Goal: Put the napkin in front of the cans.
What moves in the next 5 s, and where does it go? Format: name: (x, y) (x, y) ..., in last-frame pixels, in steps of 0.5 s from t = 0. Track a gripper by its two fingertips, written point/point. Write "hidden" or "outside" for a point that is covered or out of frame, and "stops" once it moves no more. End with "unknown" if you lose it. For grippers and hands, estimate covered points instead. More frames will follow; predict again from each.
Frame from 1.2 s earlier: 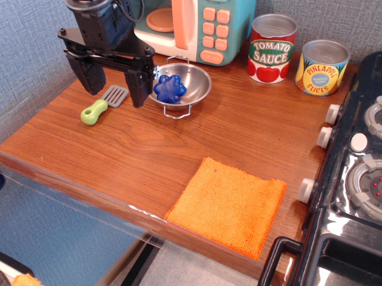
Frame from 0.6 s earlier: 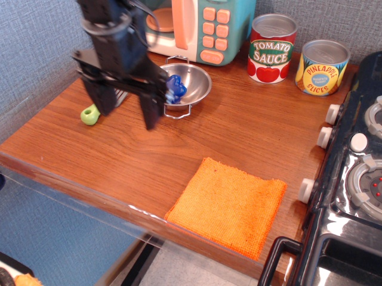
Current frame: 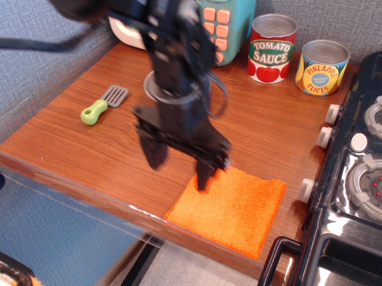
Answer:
orange cloth napkin: (228, 206) (228, 206) (230, 207) (230, 206) (245, 177) (262, 140) (273, 105) (268, 105) (258, 107) stops
black robot gripper: (155, 168)/(202, 190) (184, 201)/(229, 227) (198, 218)/(242, 242) (199, 220)/(242, 243) (216, 188)/(258, 207) (237, 148)/(276, 164) (249, 113)/(287, 123) (245, 108)/(283, 118) (235, 85)/(276, 94) (203, 95)/(248, 106) (171, 105)/(219, 118)

